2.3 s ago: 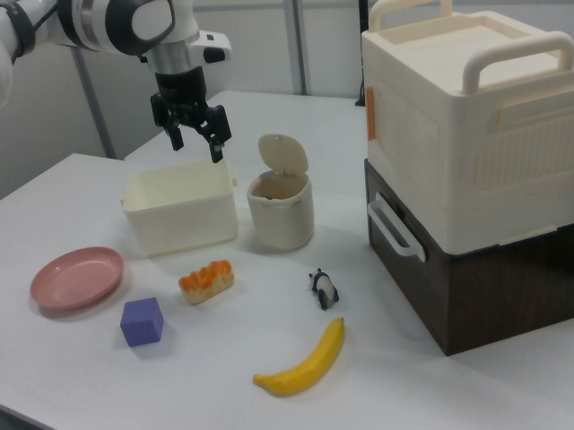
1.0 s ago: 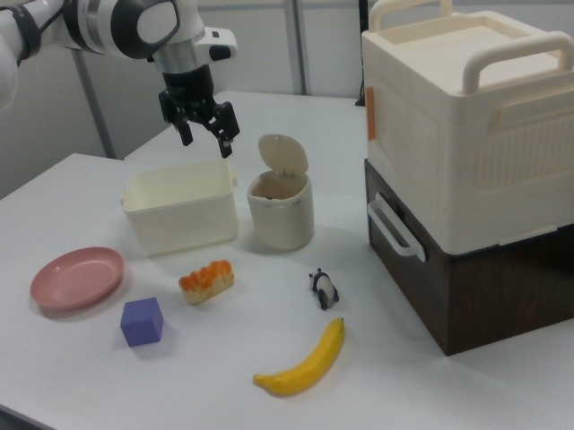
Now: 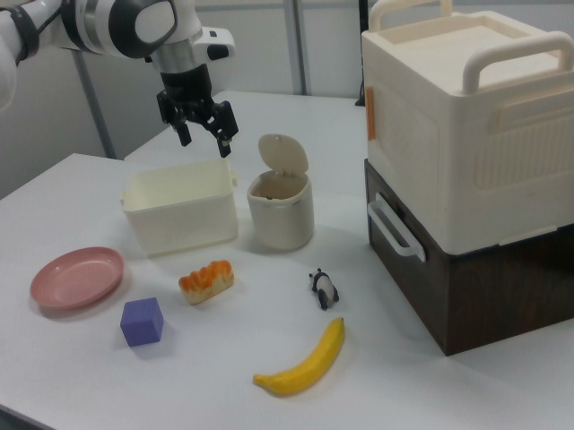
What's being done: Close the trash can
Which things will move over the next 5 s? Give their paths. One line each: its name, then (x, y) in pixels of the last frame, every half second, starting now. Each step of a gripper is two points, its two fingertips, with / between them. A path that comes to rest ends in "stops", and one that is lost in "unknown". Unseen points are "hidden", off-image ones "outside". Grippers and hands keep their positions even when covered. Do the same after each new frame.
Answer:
cream trash can lid: (283, 155) (283, 155) (283, 155) (283, 155) (283, 155) (283, 155) (283, 155) (281, 160) (280, 167) (279, 176) (279, 182)
gripper: (226, 154)/(190, 144) (228, 155)/(191, 147) (219, 145)/(199, 141) (225, 128)/(225, 128) (244, 105)/(244, 105) (281, 108)/(281, 108) (289, 119)/(289, 119) (287, 142)/(287, 142) (279, 161)/(279, 161) (275, 173)/(275, 173) (274, 184)/(274, 184)

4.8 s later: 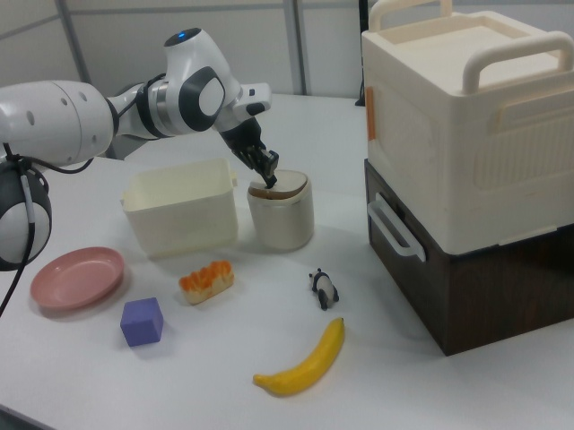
gripper: (274, 183)/(274, 183) (274, 189)/(274, 189) (273, 193)/(273, 193) (274, 187)/(273, 187) (264, 120)/(263, 120) (216, 145)/(214, 144) (211, 159)/(199, 154) (220, 157)/(186, 143) (220, 151)/(187, 138) (223, 146)/(189, 133) (228, 148)/(192, 137)

